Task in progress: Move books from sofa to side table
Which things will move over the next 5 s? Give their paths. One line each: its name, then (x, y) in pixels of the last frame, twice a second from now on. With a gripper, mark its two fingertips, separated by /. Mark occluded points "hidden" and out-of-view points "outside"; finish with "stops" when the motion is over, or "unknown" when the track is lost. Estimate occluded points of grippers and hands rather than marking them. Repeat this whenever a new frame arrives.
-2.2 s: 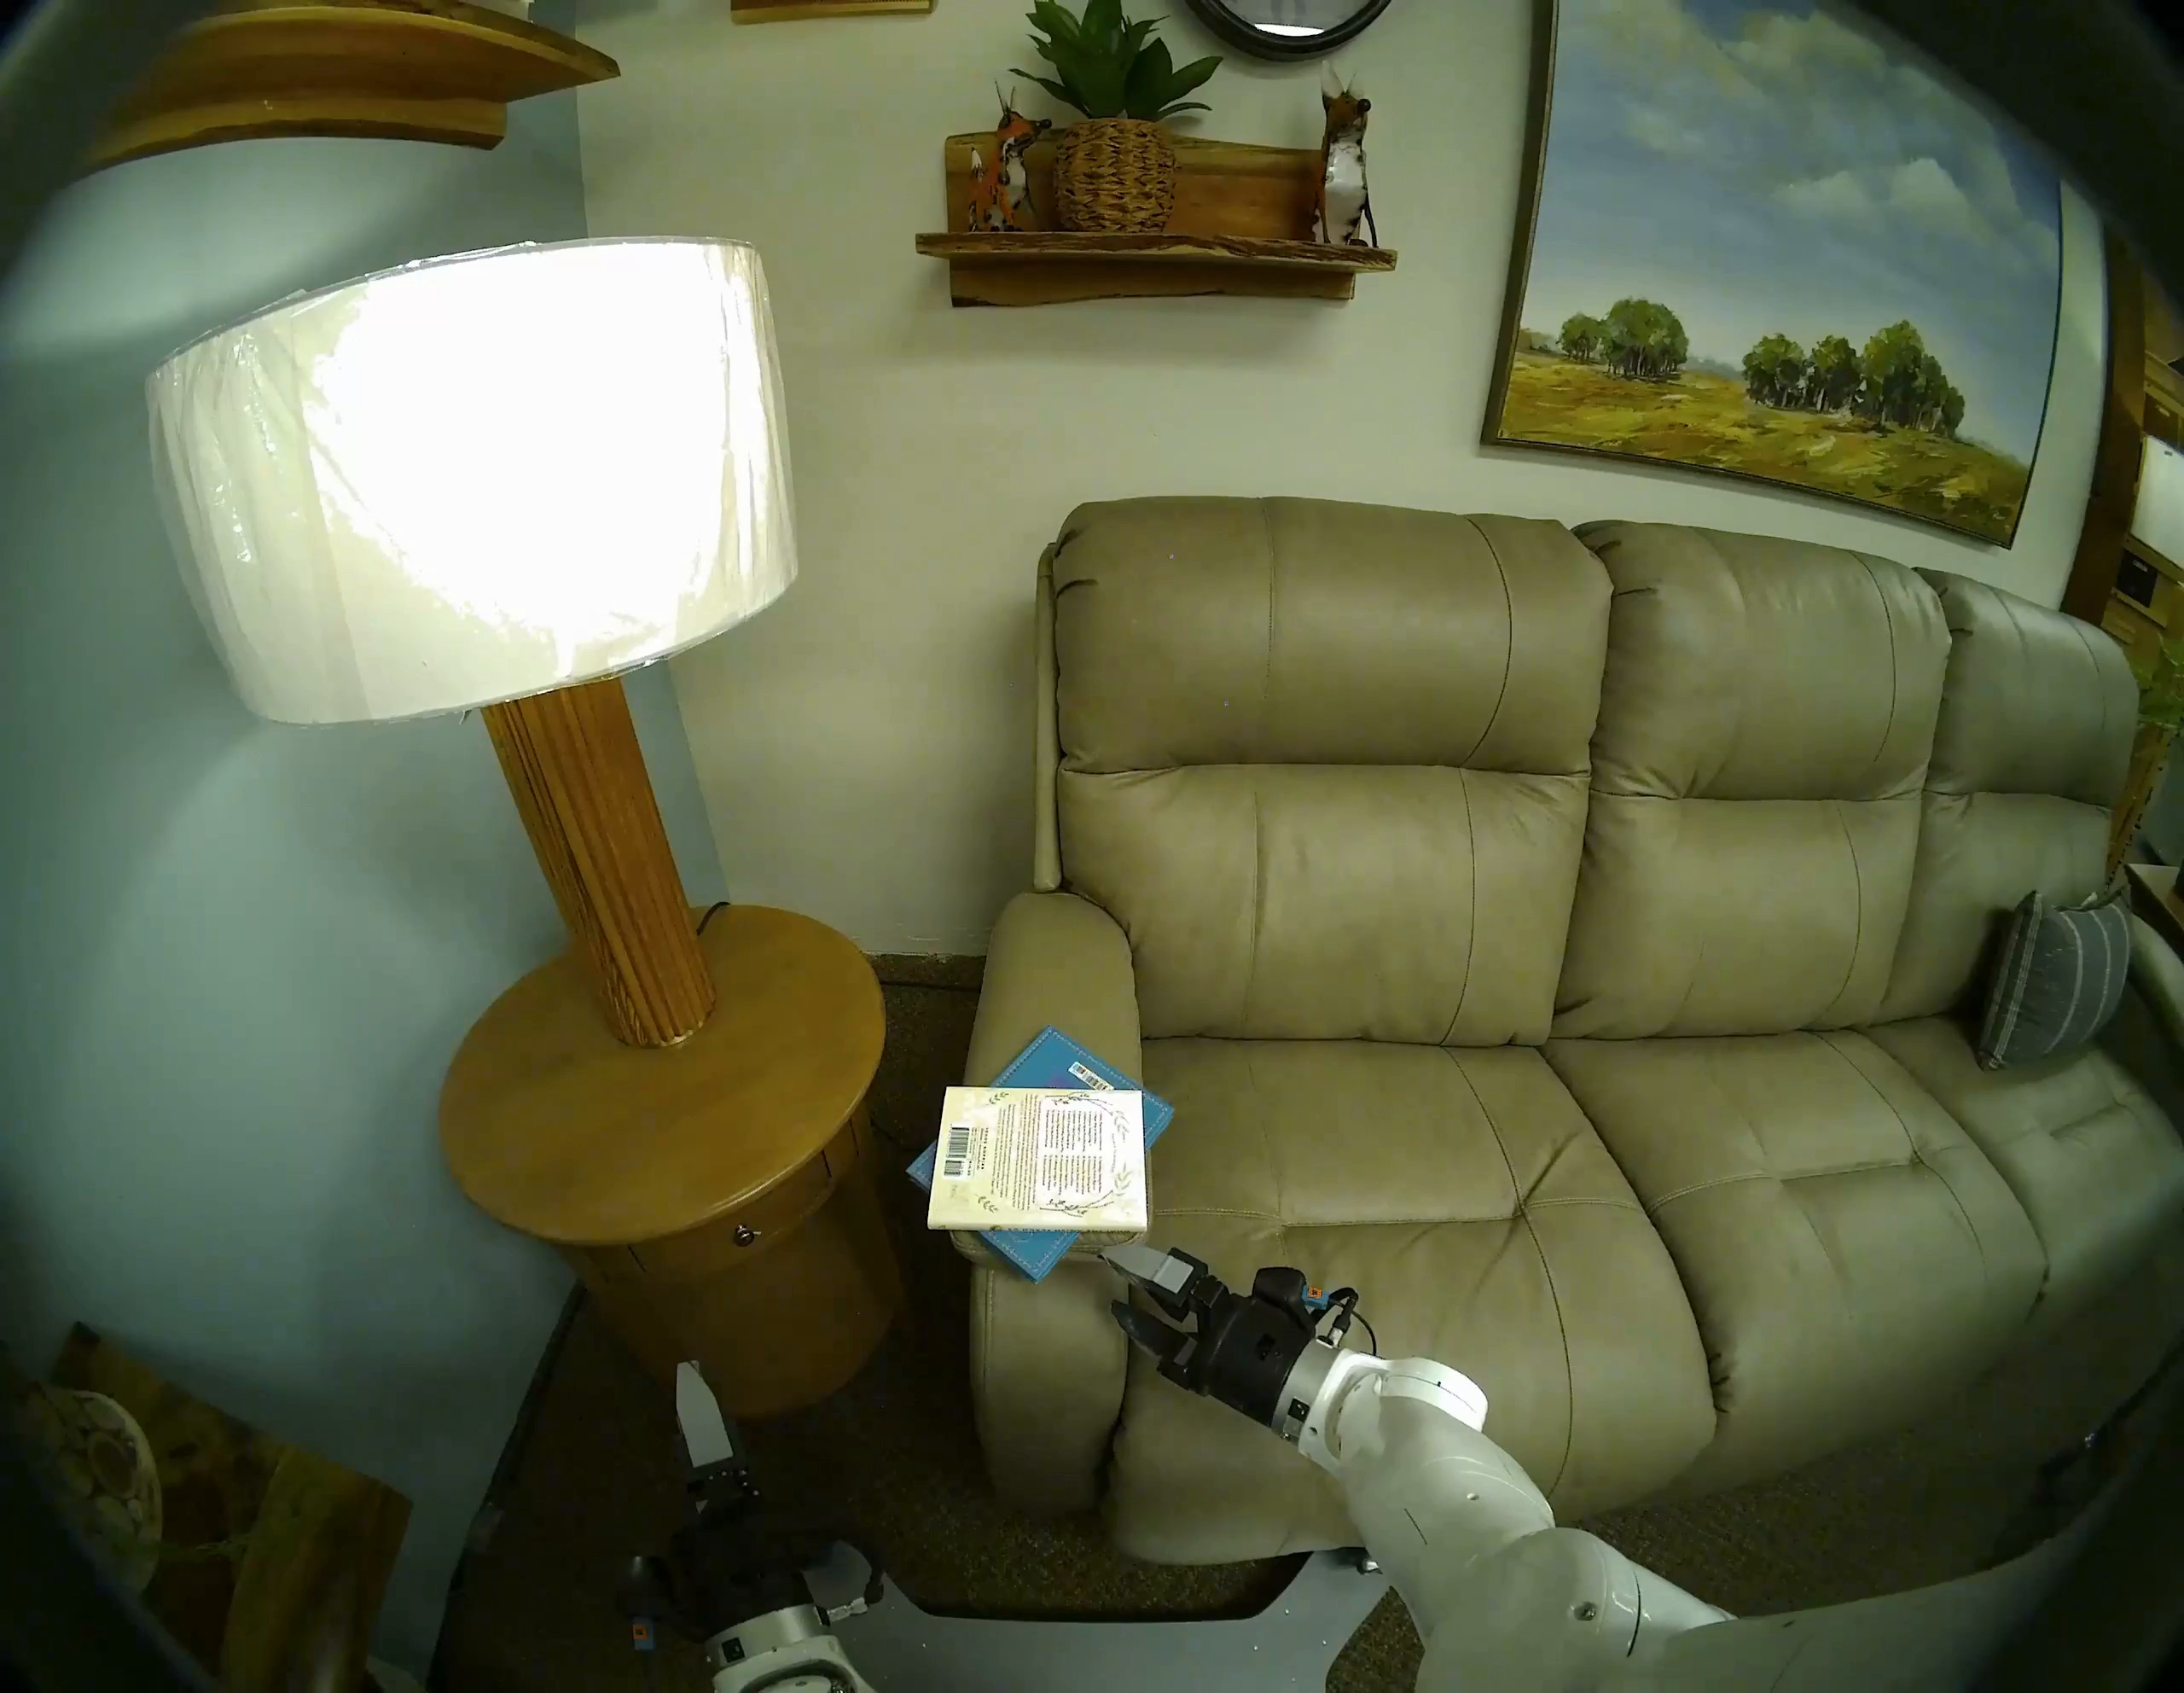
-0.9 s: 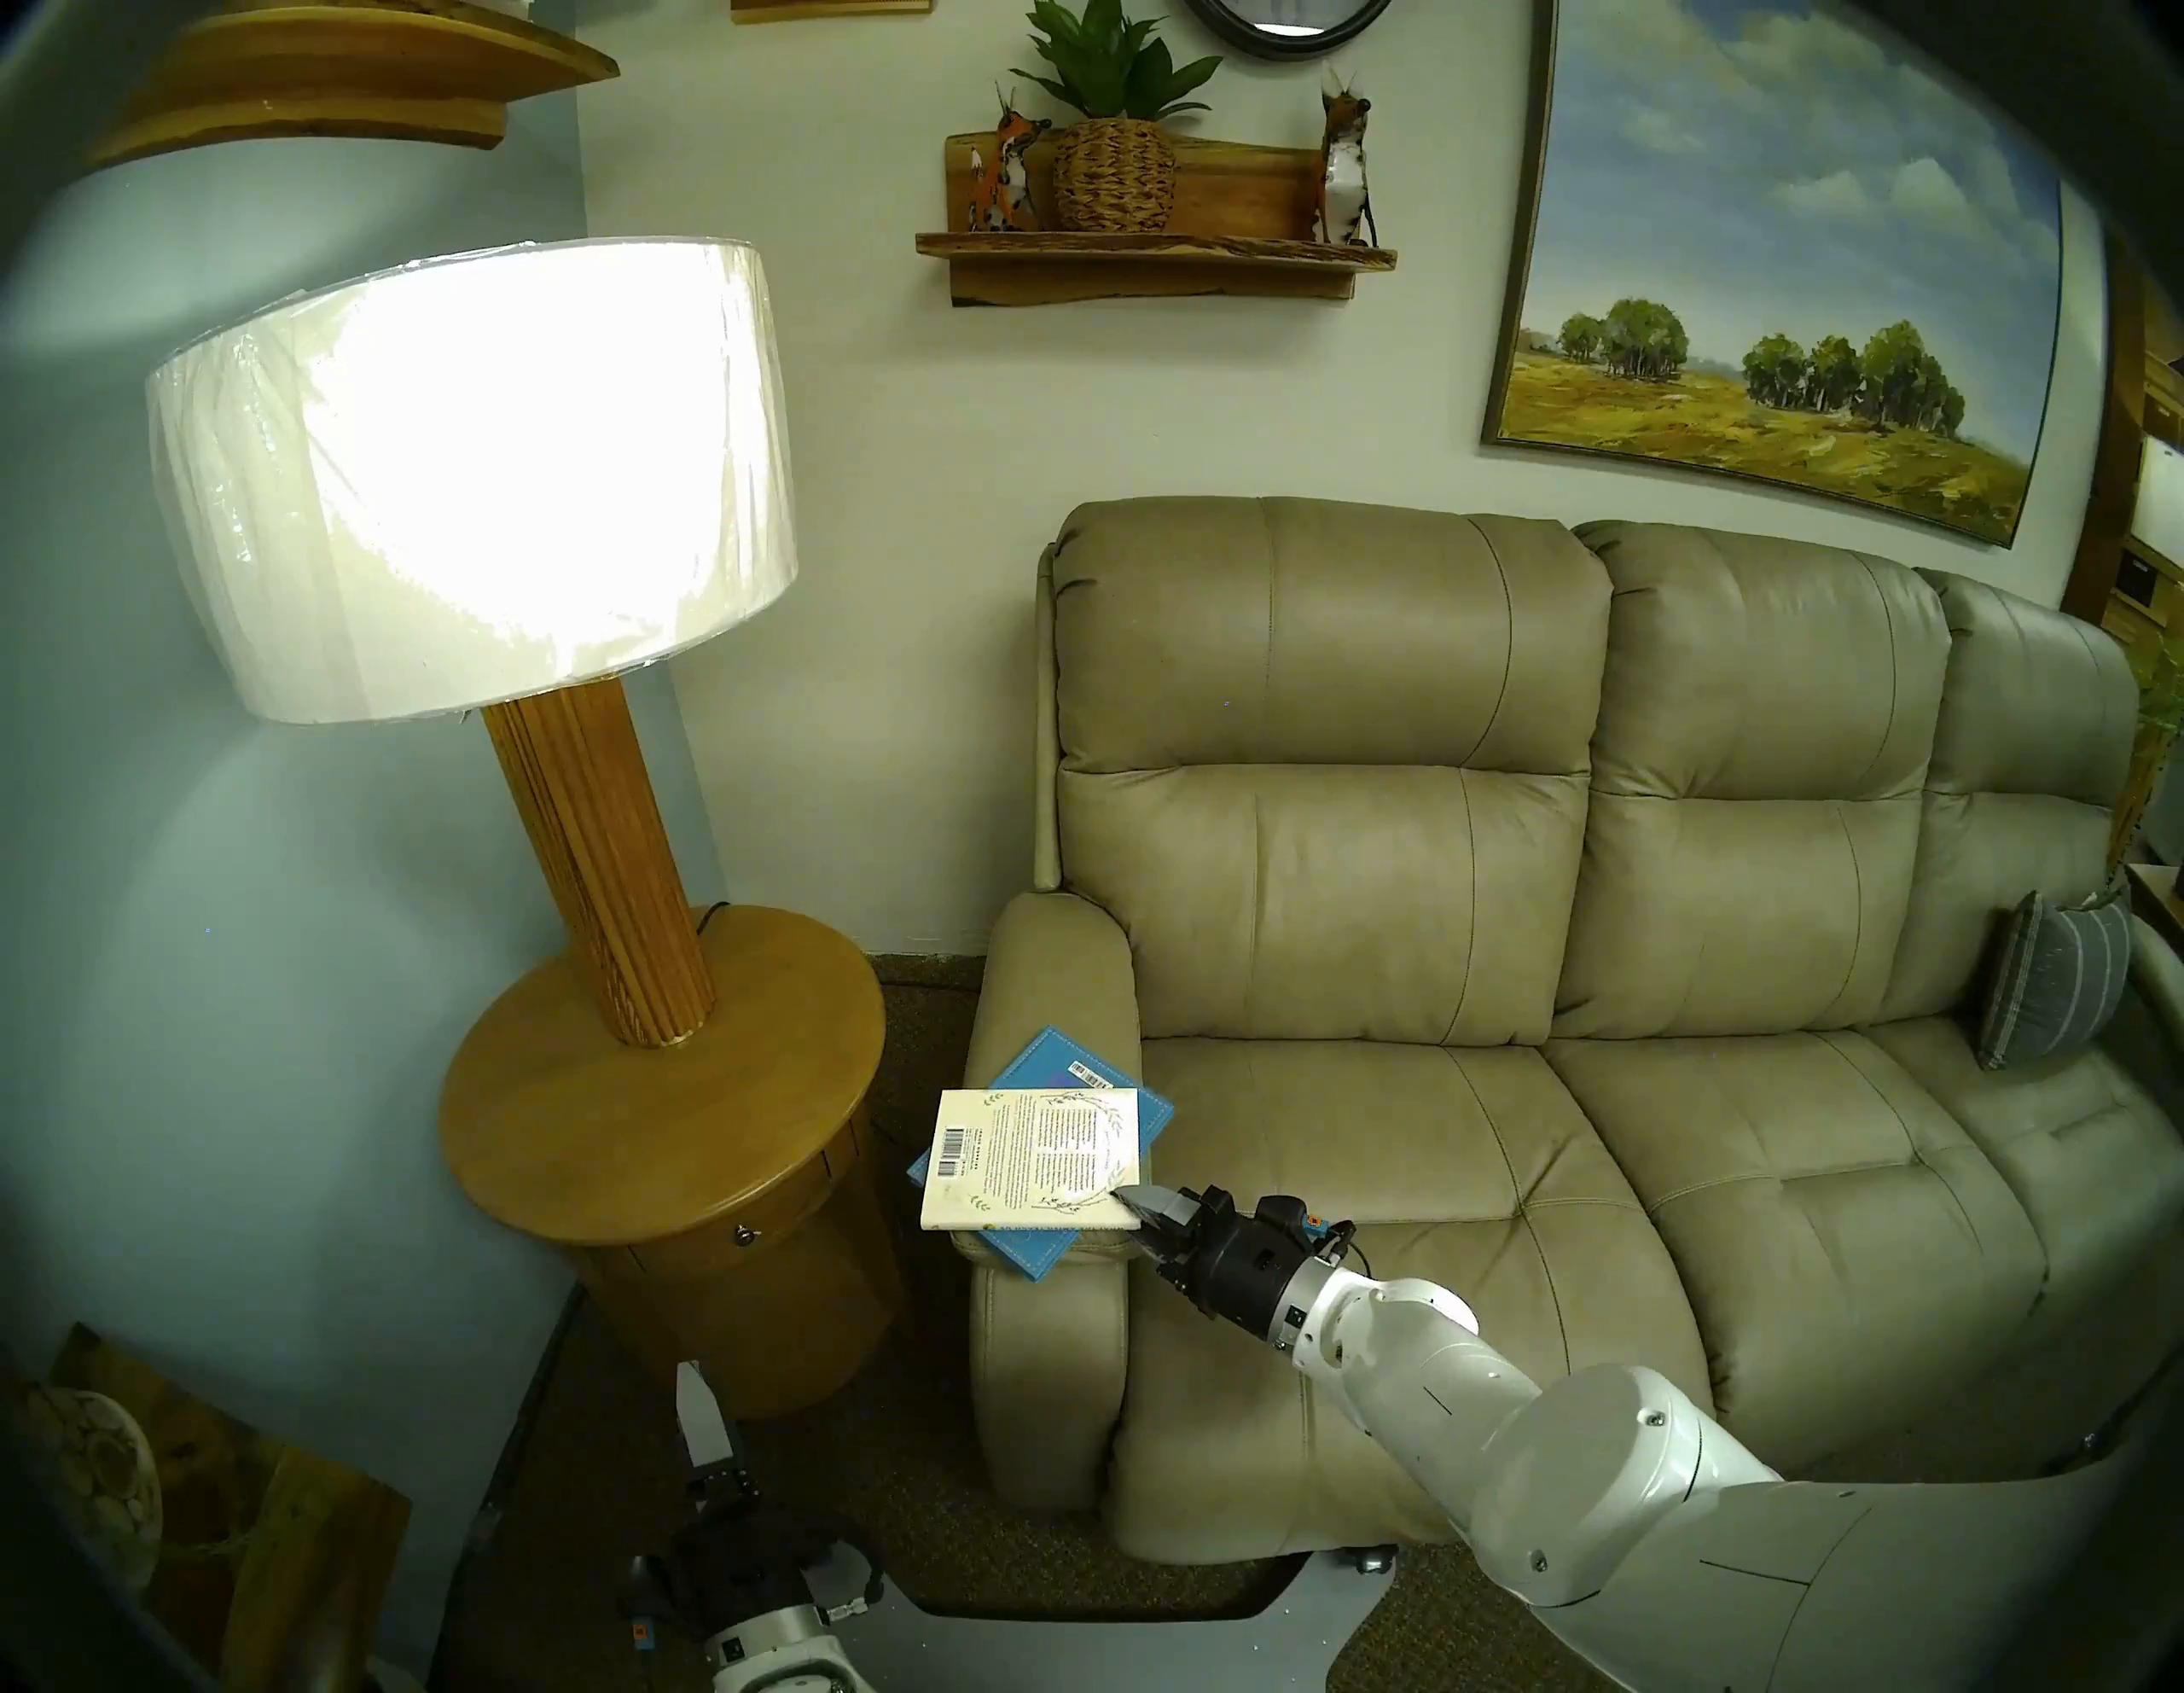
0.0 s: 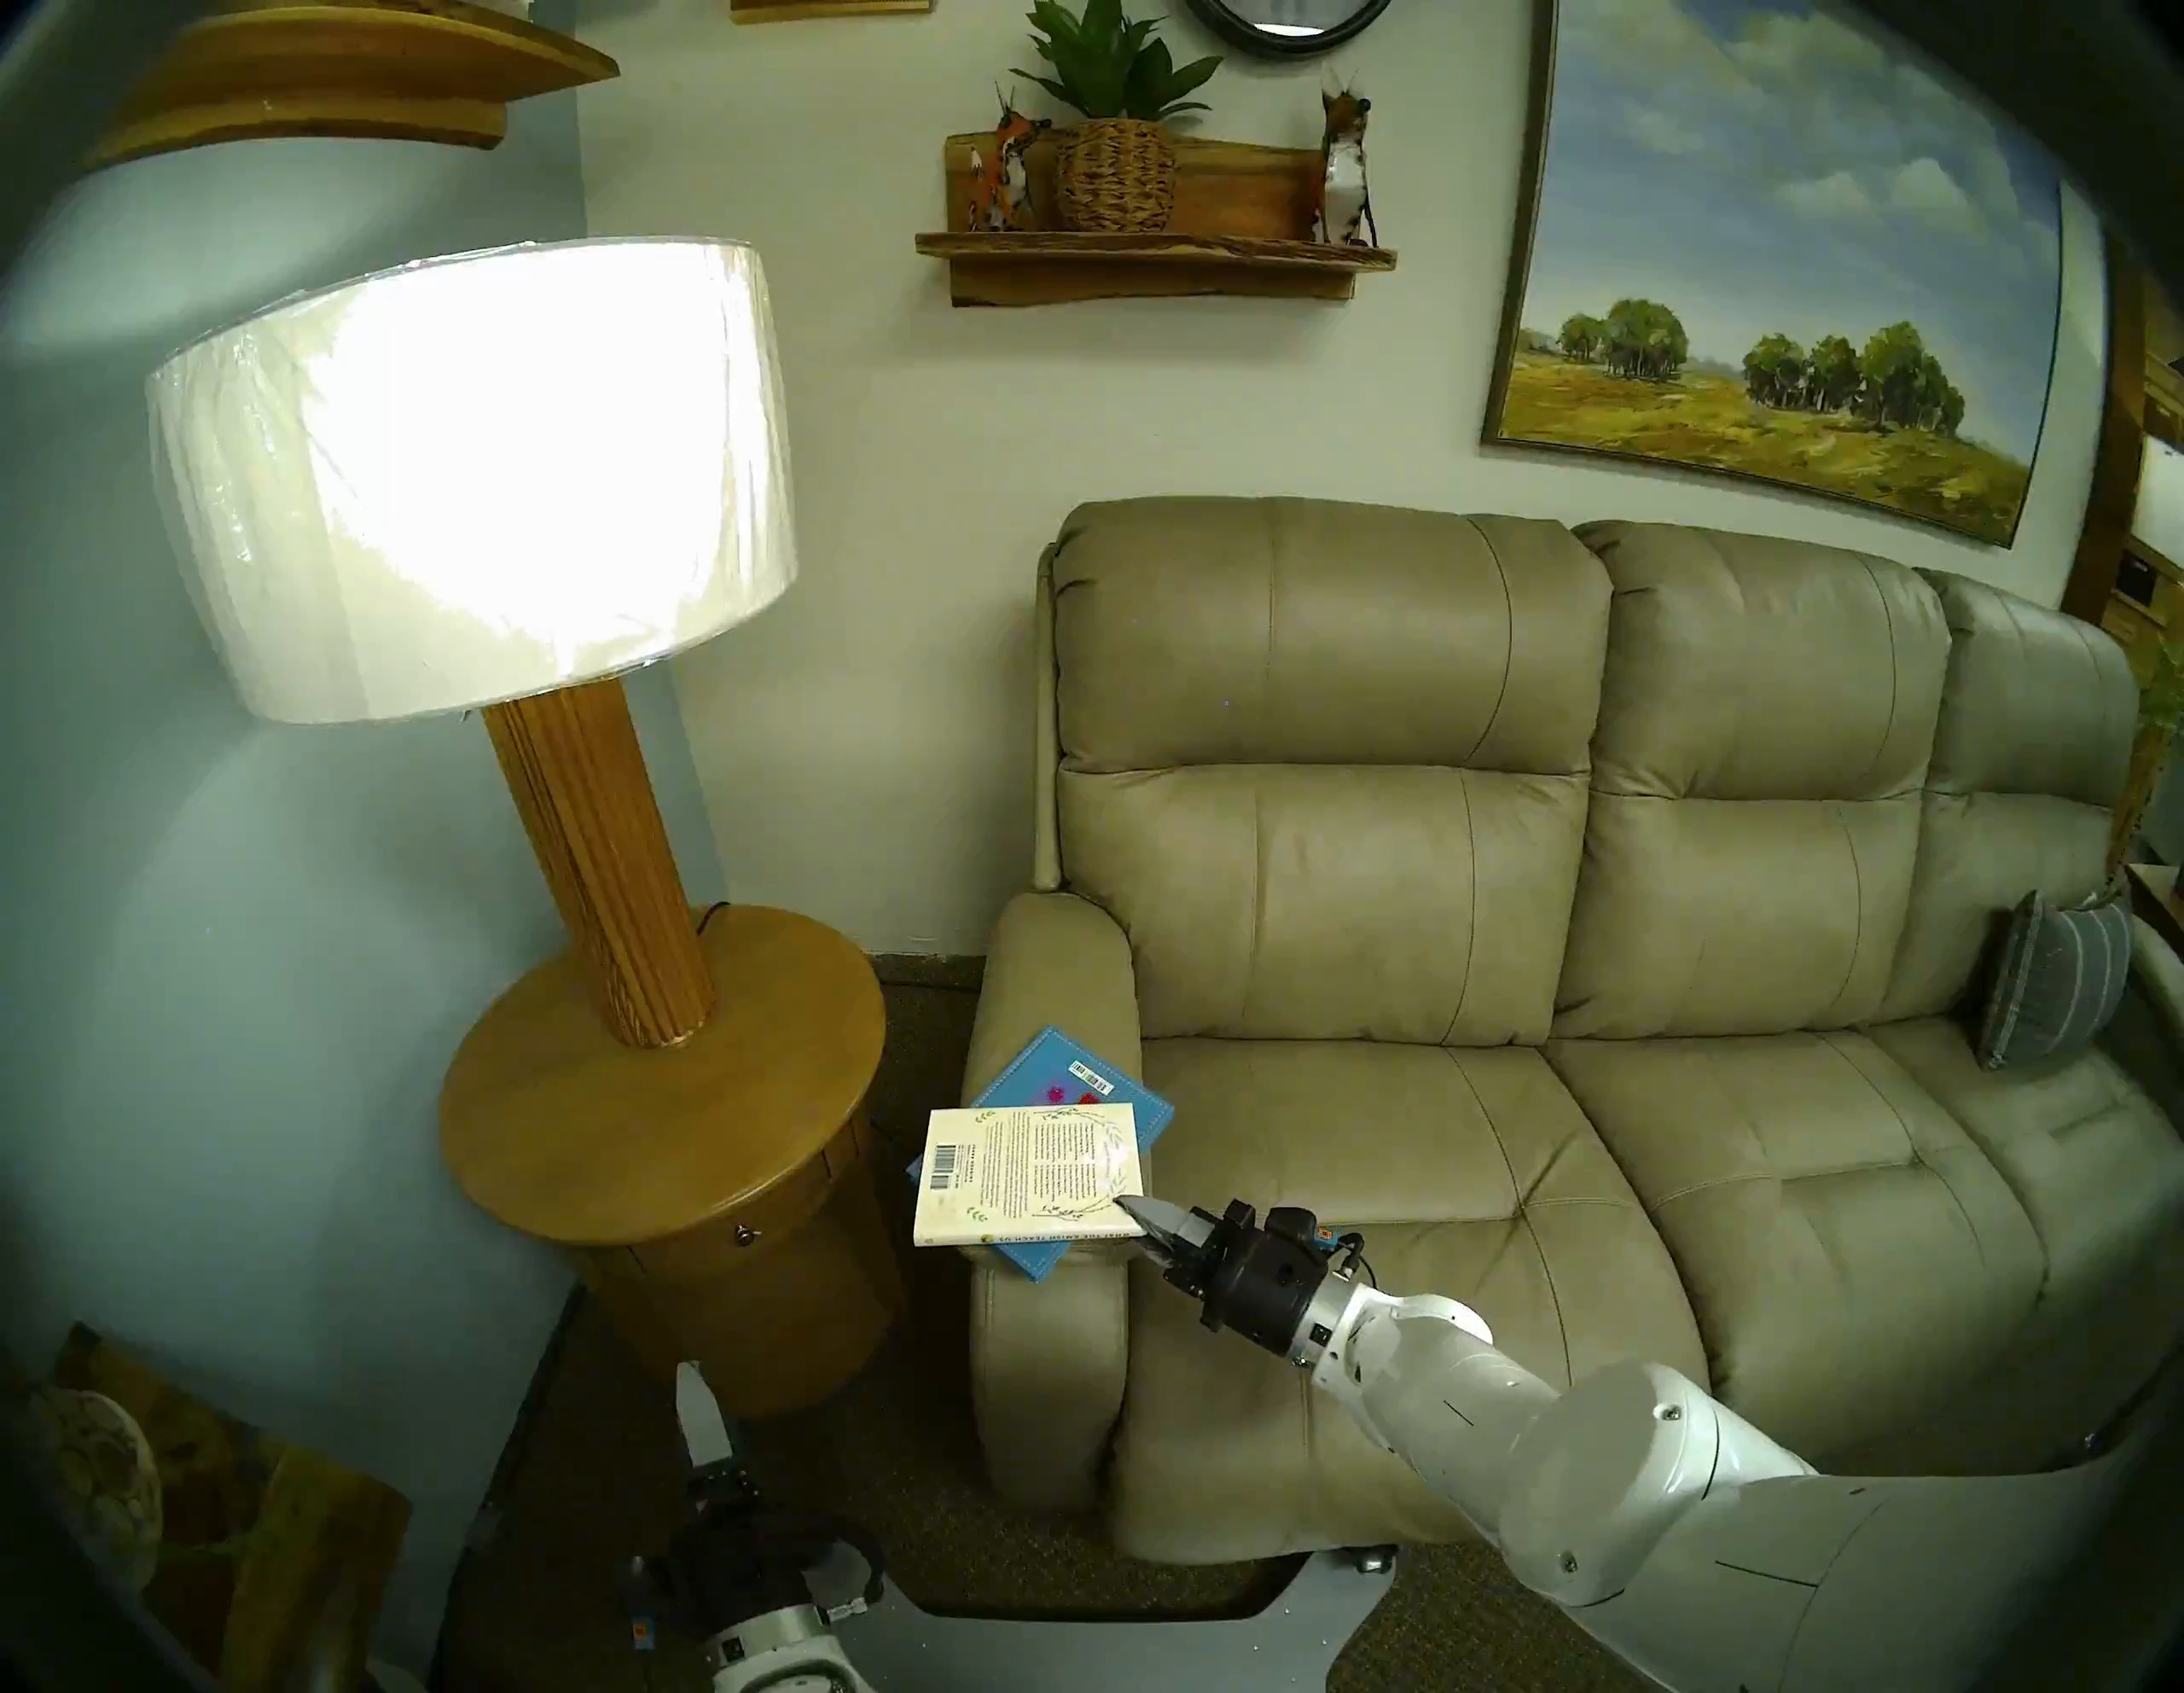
cream book: (1027, 1171) (981, 1198) (912, 1229) (867, 1241) (833, 1236) (700, 1167) stops
robot's left gripper: (687, 1410)/(682, 1368) (734, 1390)/(726, 1347) (796, 1332)/(782, 1291) (803, 1305)/(792, 1275) (759, 1283)/(754, 1271) (624, 1221)/(617, 1210) (631, 1247)/(622, 1235) (706, 1267)/(657, 1208) (707, 1286)/(652, 1225) (682, 1264)/(631, 1198) (711, 1265)/(669, 1194)
robot's right gripper: (1120, 1212)/(1121, 1205) (1077, 1231)/(1077, 1225) (1003, 1259)/(1002, 1253) (973, 1268)/(972, 1263) (968, 1264)/(967, 1258) (1047, 1301)/(1040, 1242) (1108, 1306)/(1103, 1245) (1123, 1302)/(1118, 1238) (1132, 1293)/(1127, 1226) (1135, 1279)/(1134, 1214) (1149, 1285)/(1152, 1222)

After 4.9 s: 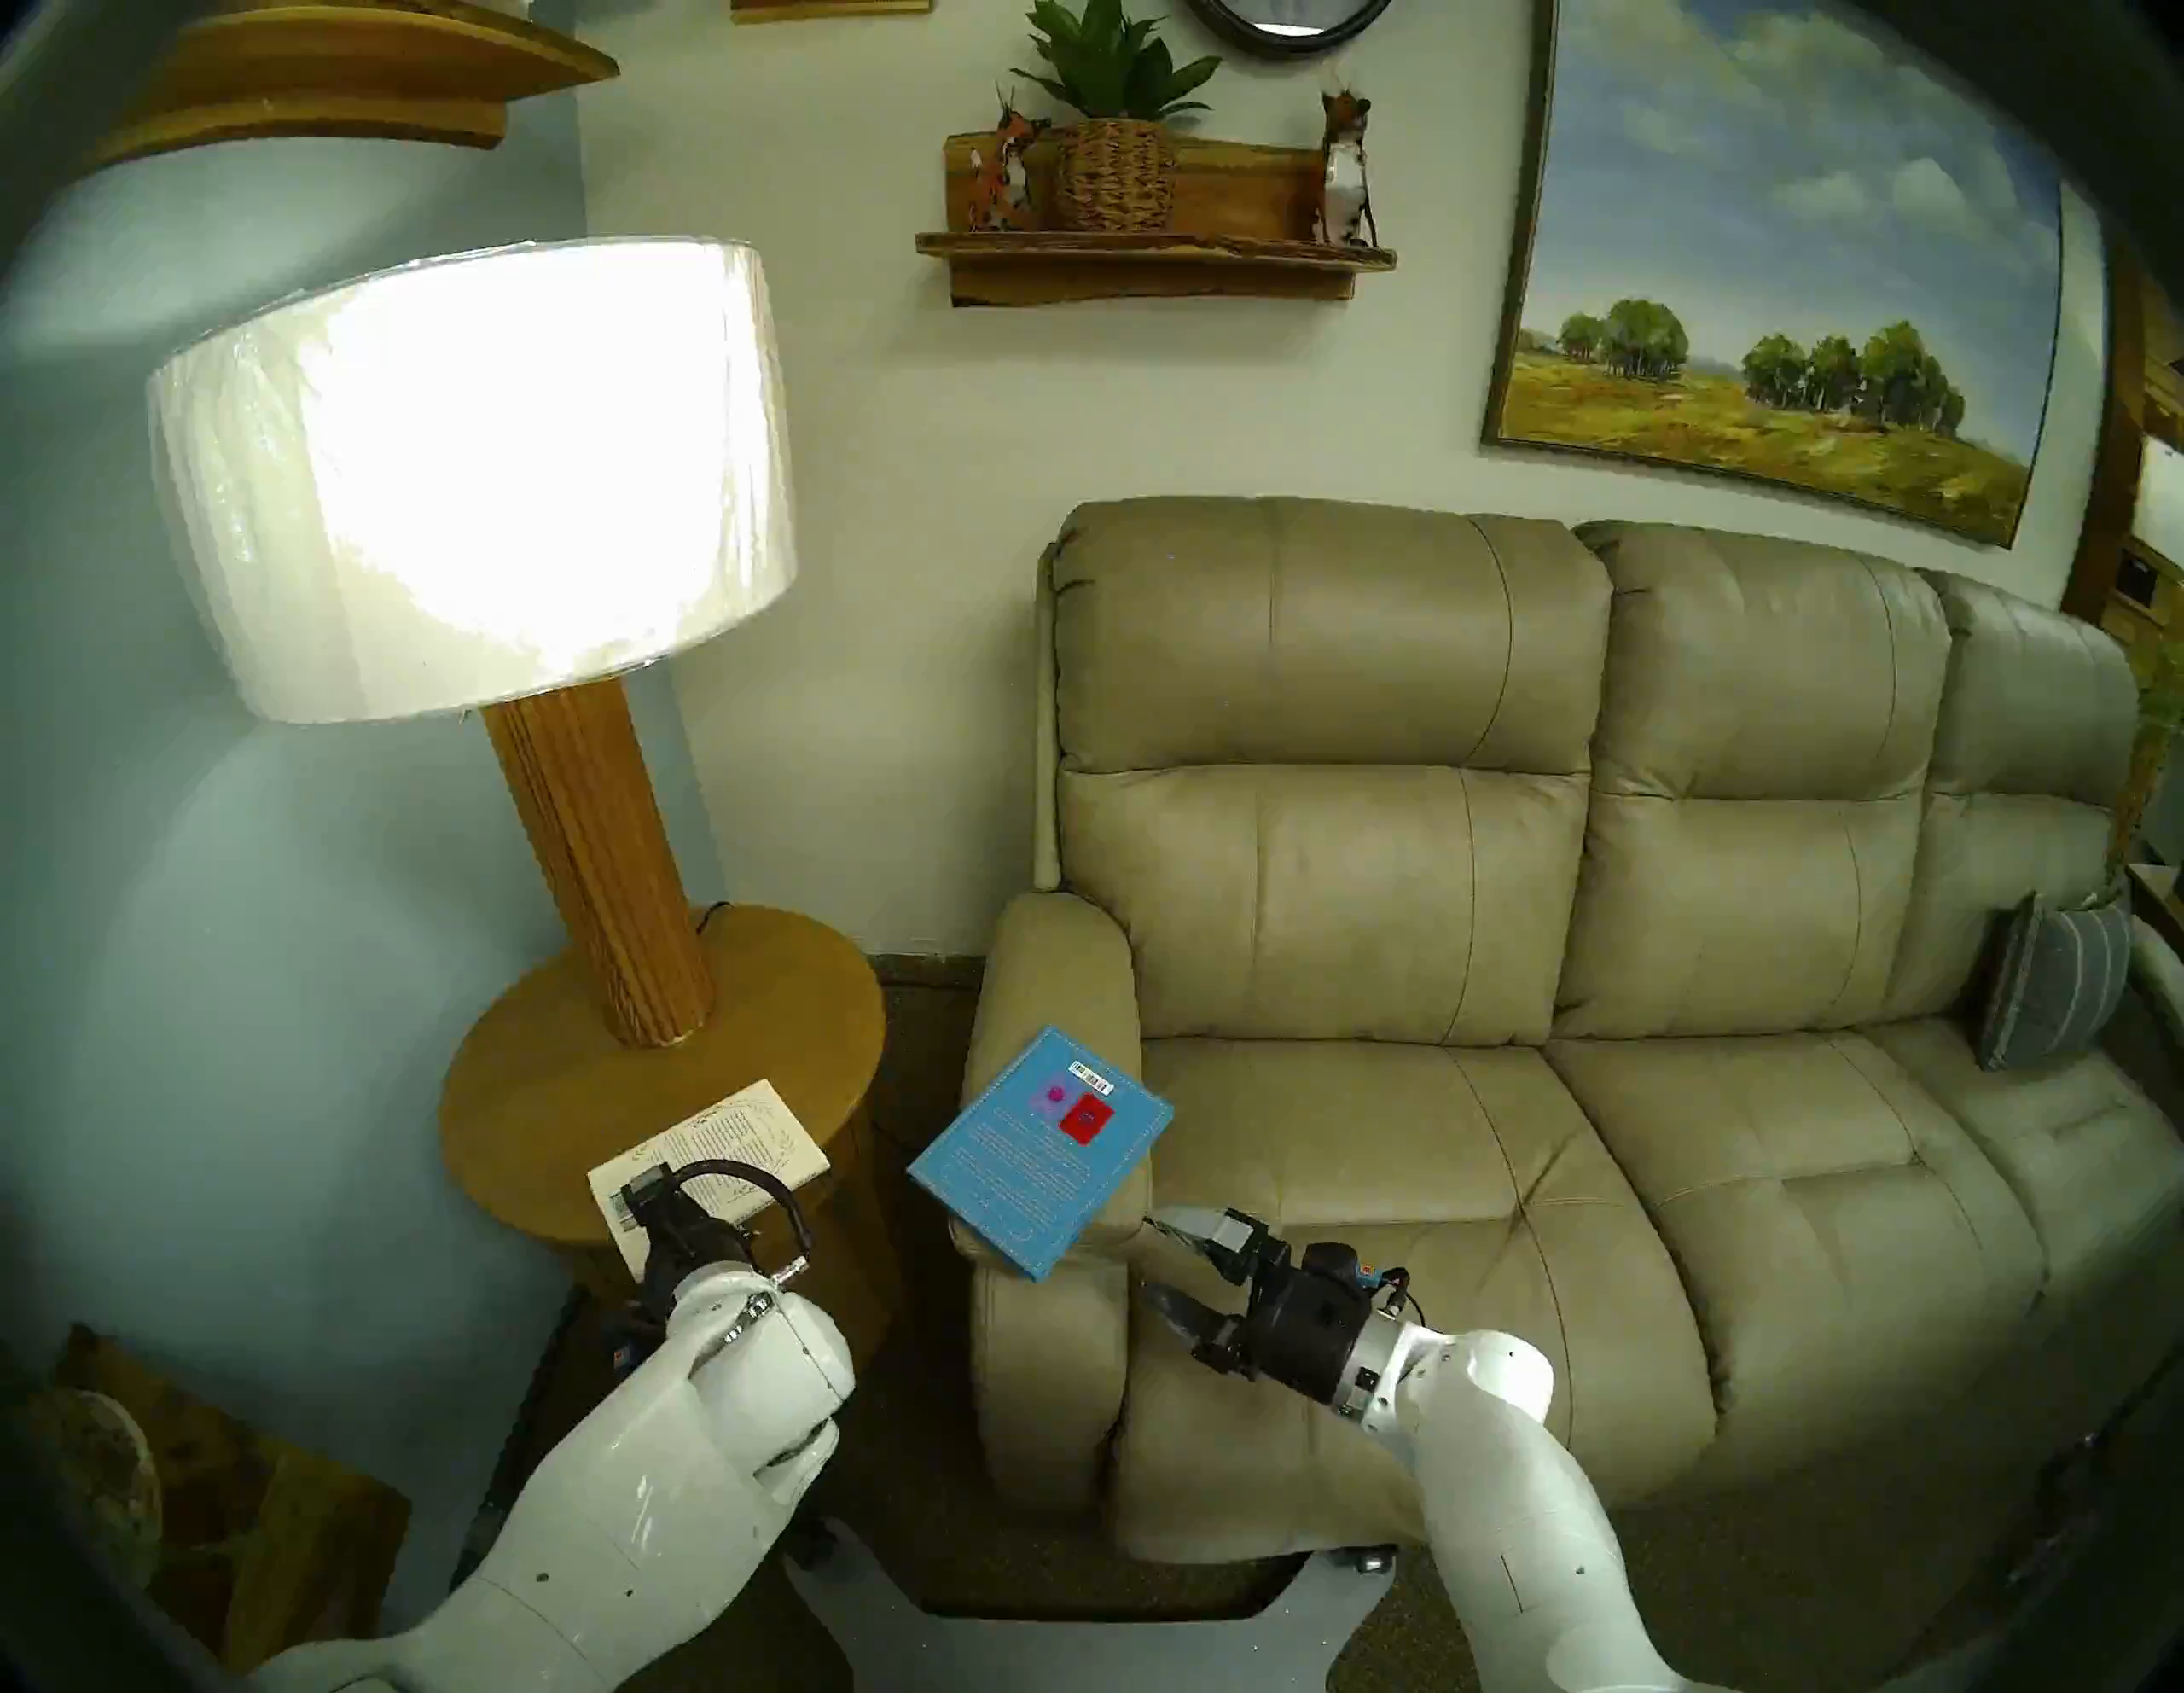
blue book: (1041, 1150) (1041, 1150) (1041, 1150) (1041, 1150) (1041, 1150) (1038, 1144) (1036, 1140) (1026, 1166) (949, 1225) (941, 1233) (932, 1214)
robot's left gripper: (696, 1250)/(651, 1180) (713, 1385)/(683, 1308) (683, 1387)/(671, 1316) (638, 1391)/(626, 1331) (640, 1402)/(625, 1348) (637, 1395)/(615, 1343) (640, 1399)/(616, 1350) (710, 1402)/(691, 1357) (817, 1335)/(803, 1290) (892, 1285)/(878, 1234) (879, 1260)/(874, 1242)
robot's right gripper: (1144, 1279)/(1147, 1217) (1143, 1285)/(1146, 1221) (1080, 1300)/(1080, 1234) (1062, 1310)/(1055, 1246) (1046, 1277)/(1030, 1217) (1042, 1232)/(1029, 1171) (1042, 1206)/(1040, 1196) (1036, 1230)/(1035, 1223) (971, 1298)/(969, 1291) (963, 1319)/(962, 1313) (988, 1323)/(977, 1282)

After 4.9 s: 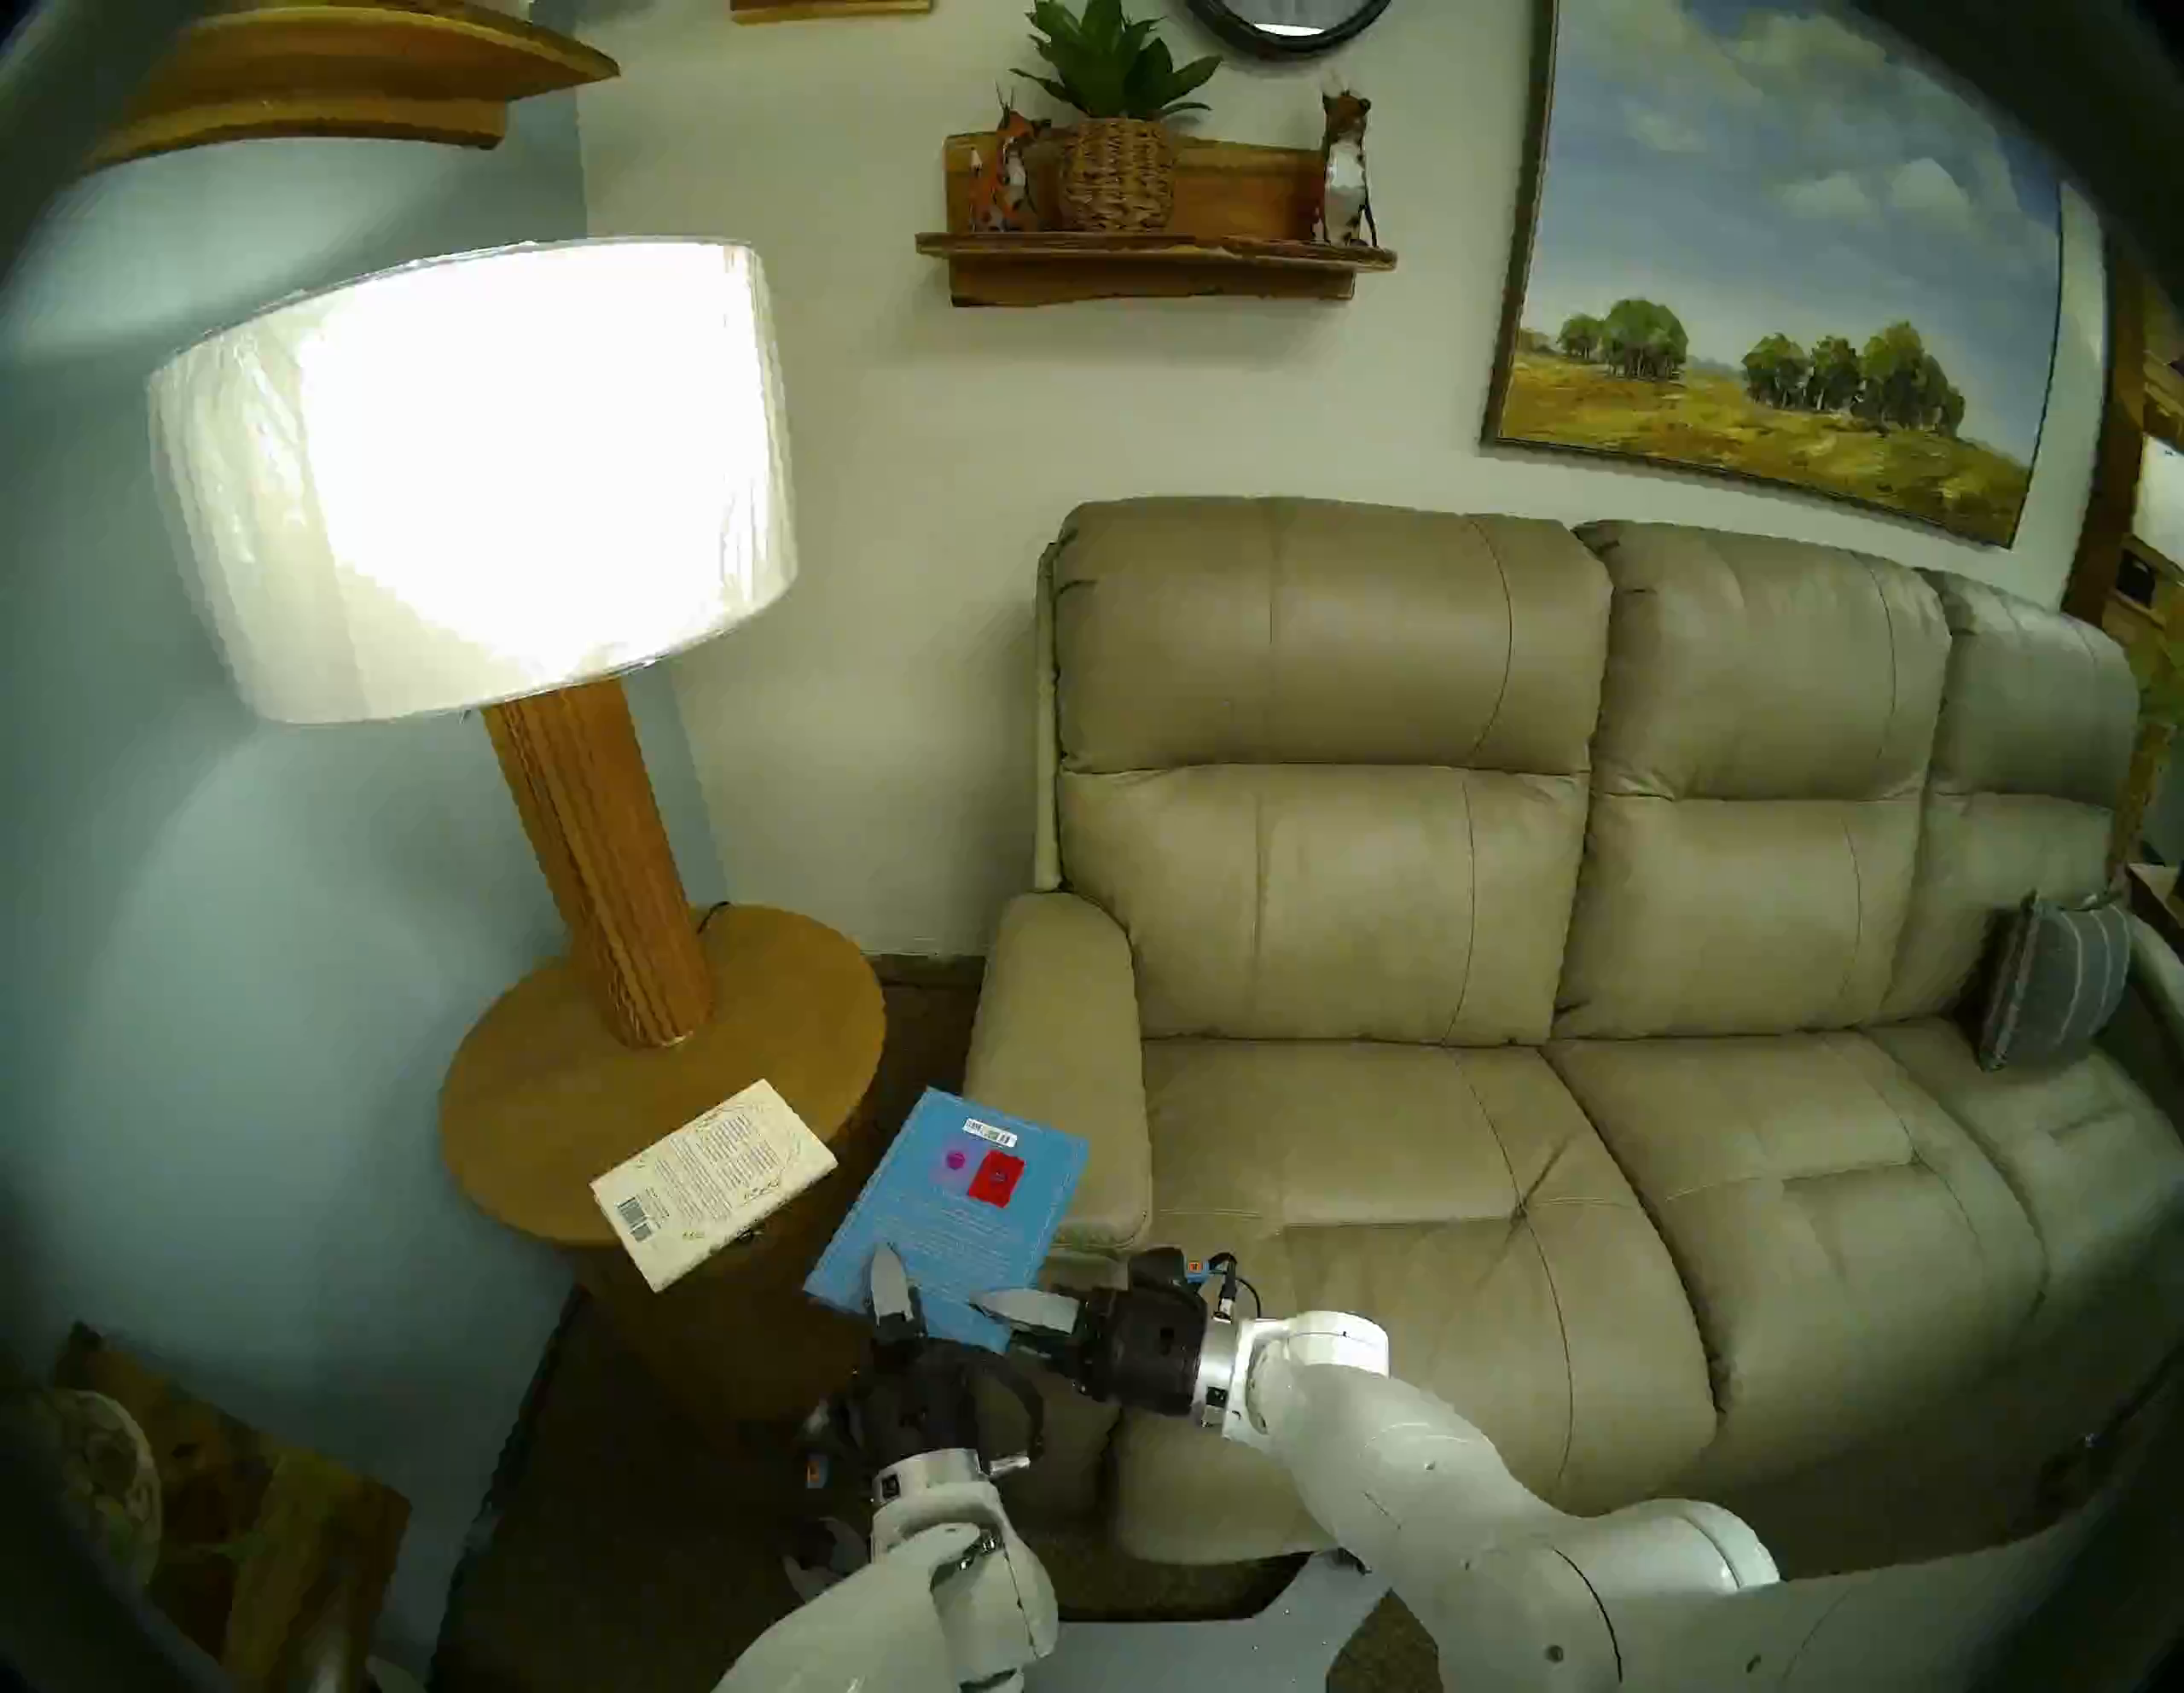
blue book: (949, 1215) (867, 1212) (706, 1191) (682, 1199) (685, 1199) (698, 1199) (707, 1202) (716, 1204) (723, 1182) stops
robot's left gripper: (887, 1263)/(881, 1243) (800, 1249)/(792, 1232) (640, 1241)/(626, 1224) (616, 1270)/(599, 1248) (647, 1267)/(629, 1238) (677, 1278)/(647, 1221) (702, 1313)/(672, 1265) (681, 1321)/(645, 1262) (672, 1254)/(636, 1197) (668, 1236)/(631, 1180) (686, 1305)/(631, 1240)
robot's right gripper: (980, 1314)/(976, 1300) (1045, 1312)/(1036, 1267) (1102, 1320)/(1095, 1273) (1105, 1332)/(1098, 1283) stops

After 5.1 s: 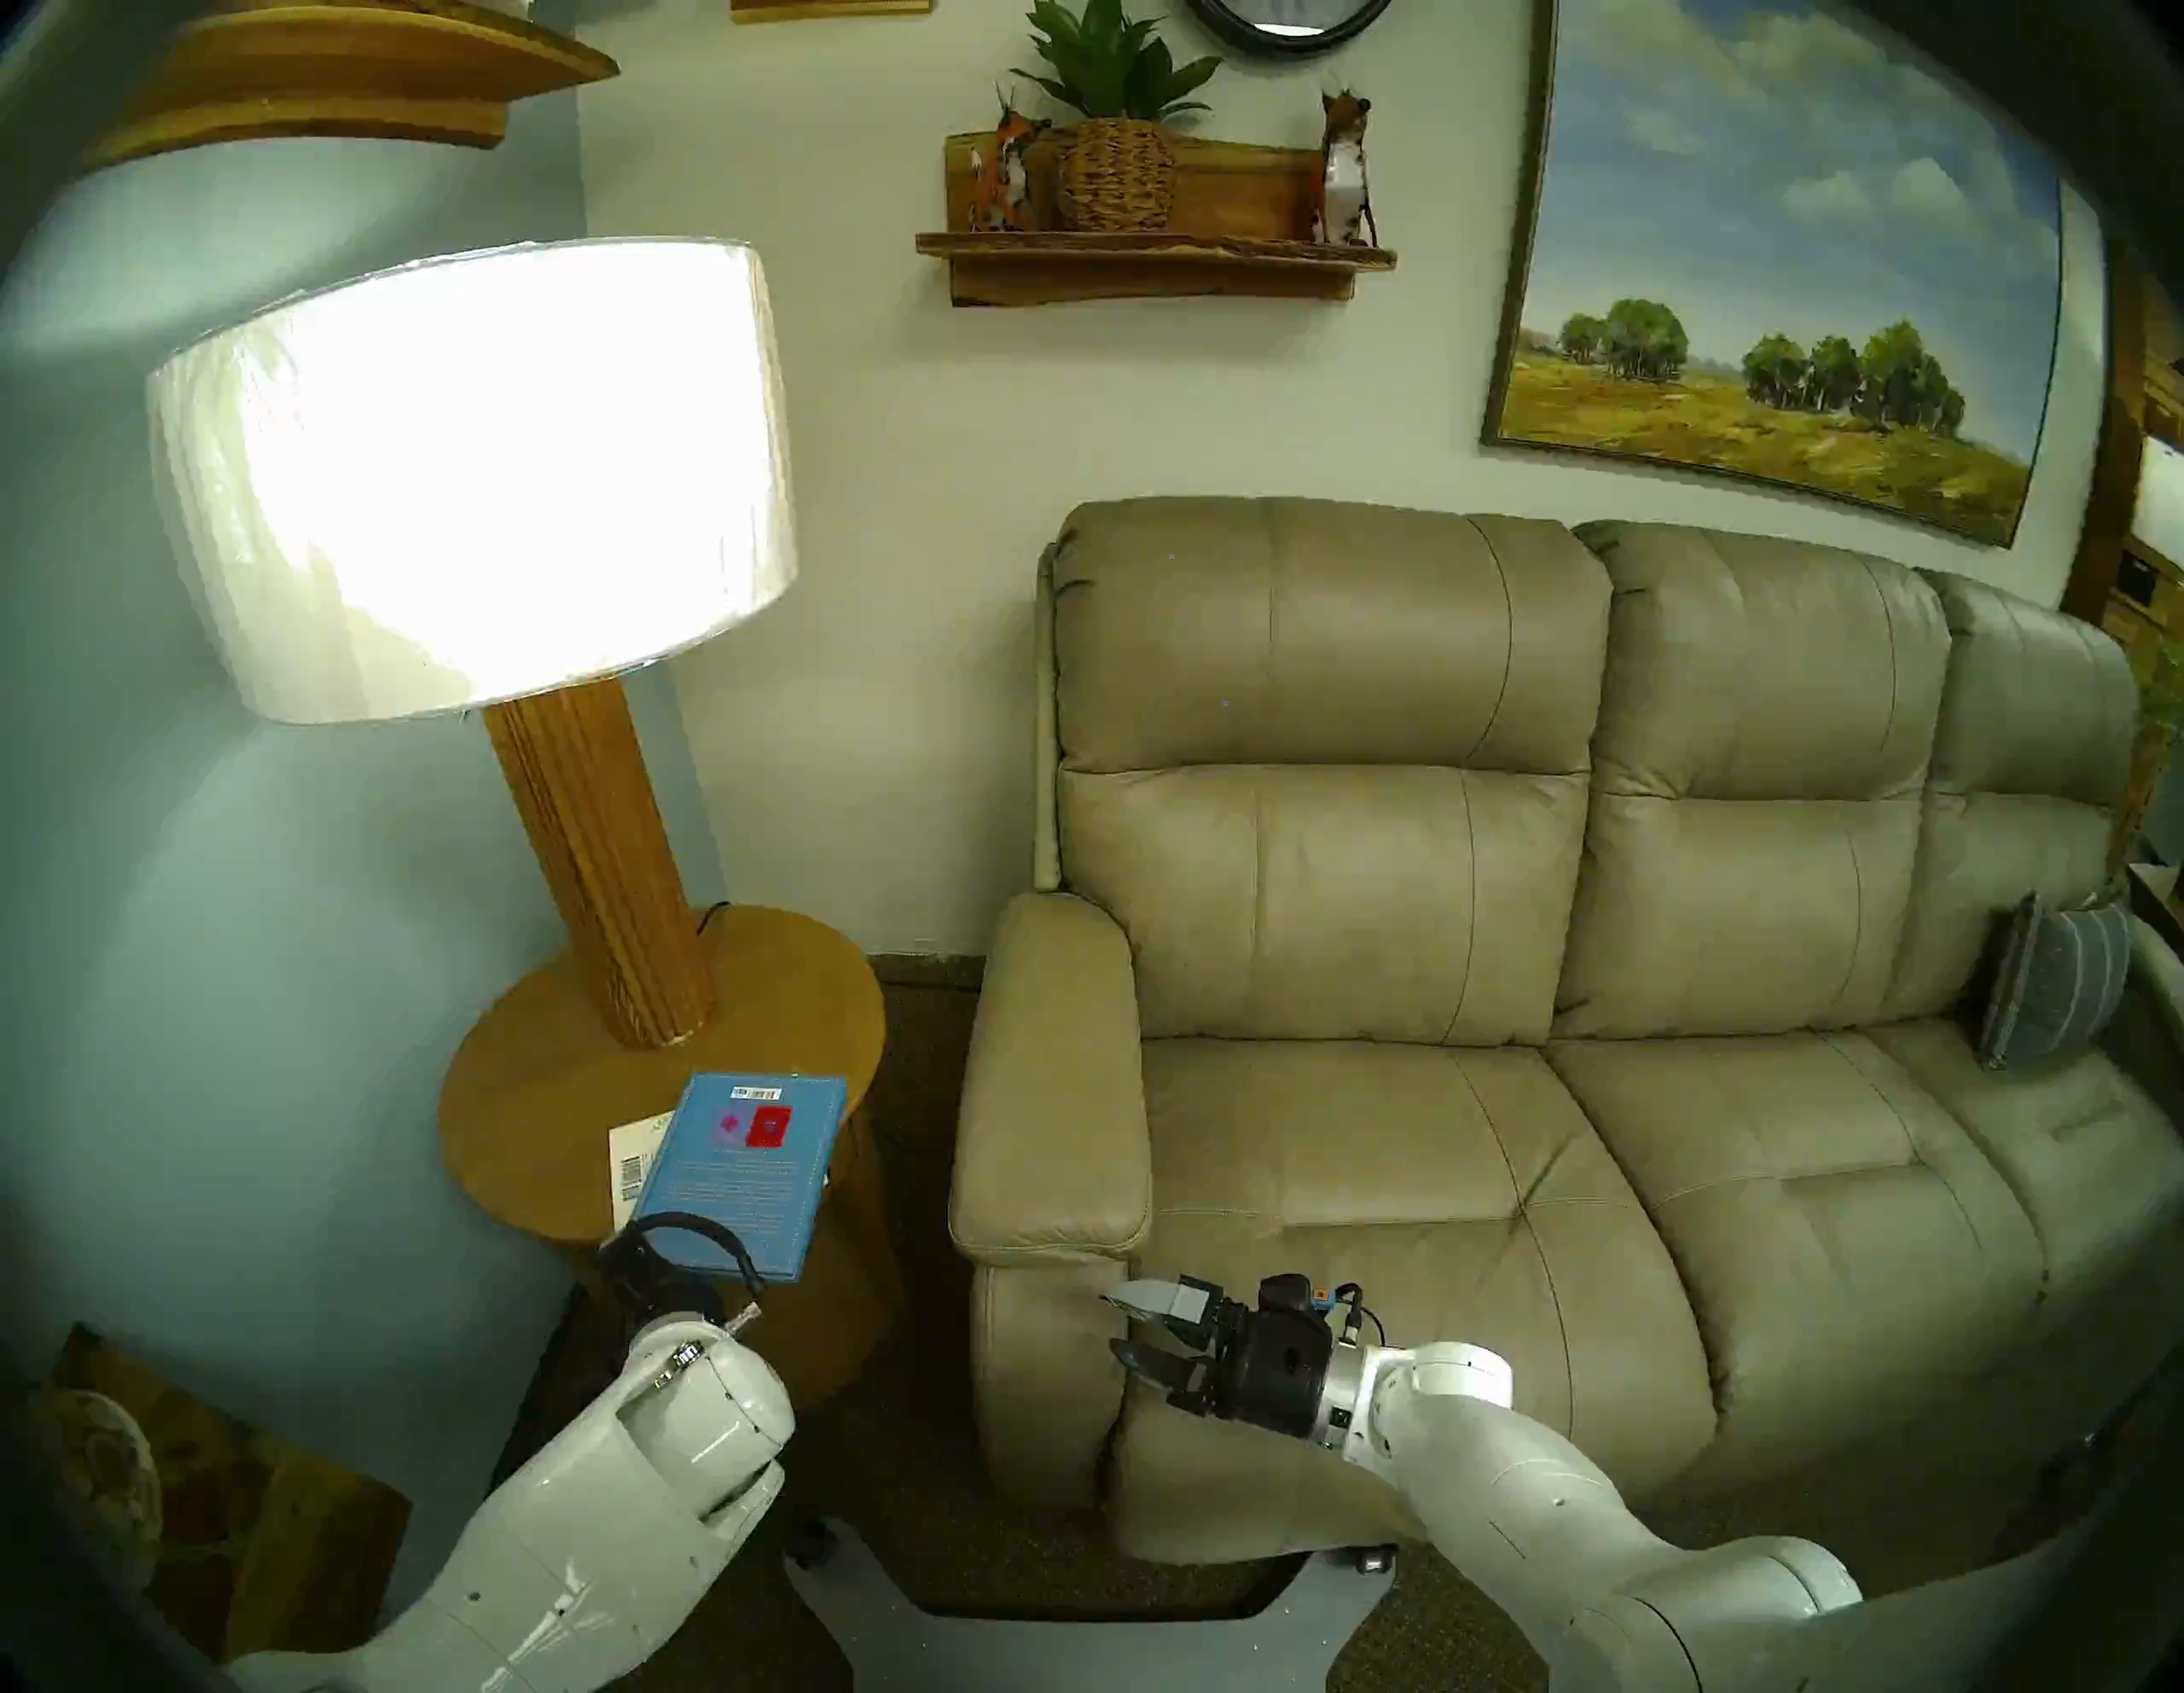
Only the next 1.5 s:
robot's left gripper: (688, 1303)/(632, 1239) (716, 1337)/(665, 1269) (719, 1426)/(690, 1352) (674, 1408)/(663, 1347)

